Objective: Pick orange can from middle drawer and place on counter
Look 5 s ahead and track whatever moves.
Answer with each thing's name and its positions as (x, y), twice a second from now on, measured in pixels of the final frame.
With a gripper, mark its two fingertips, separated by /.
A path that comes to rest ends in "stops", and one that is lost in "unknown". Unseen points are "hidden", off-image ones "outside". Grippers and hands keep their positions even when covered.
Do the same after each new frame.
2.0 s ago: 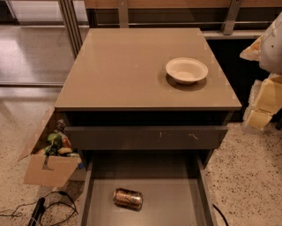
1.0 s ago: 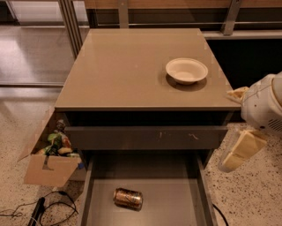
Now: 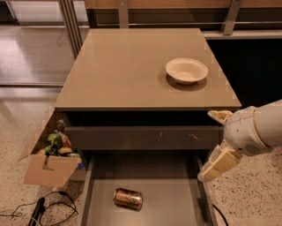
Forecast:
robot gripper: (208, 113)/(200, 178) (194, 126)/(185, 190) (180, 138)/(171, 201) (172, 149)/(161, 210) (168, 156)/(156, 216) (161, 163)/(149, 221) (151, 173)/(138, 224) (147, 176)/(135, 224) (143, 178)/(131, 223) (139, 180)/(125, 223) (134, 182)/(120, 223)

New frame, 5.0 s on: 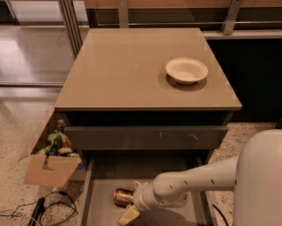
orange can: (128, 199) (127, 199) (123, 204) (122, 205) (122, 205) (121, 202) (119, 192) (120, 181) (121, 177) (122, 170) (122, 152)
robot gripper: (134, 182)/(120, 223) (132, 186)/(119, 222) (127, 193)/(119, 213) (126, 194)/(119, 212) (126, 194)/(119, 211) (125, 191)/(118, 208) (122, 181)/(116, 198) (122, 170)/(117, 187) (123, 166)/(118, 184) (124, 158)/(118, 177) (124, 139)/(119, 161)

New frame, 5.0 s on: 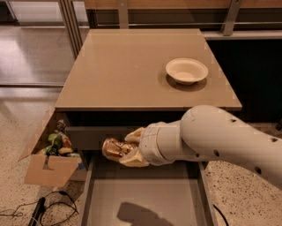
orange can: (122, 152) (119, 132) (117, 125) (112, 98) (113, 85) (117, 76) (126, 67) (130, 72) (134, 78) stops
robot gripper: (124, 139)/(119, 161) (122, 117)/(117, 143) (120, 111)/(115, 136) (116, 83)/(110, 108) (116, 70)/(111, 94) (119, 62)/(115, 83) (126, 53)/(123, 73) (130, 58)/(128, 78) (135, 65)/(132, 84) stops

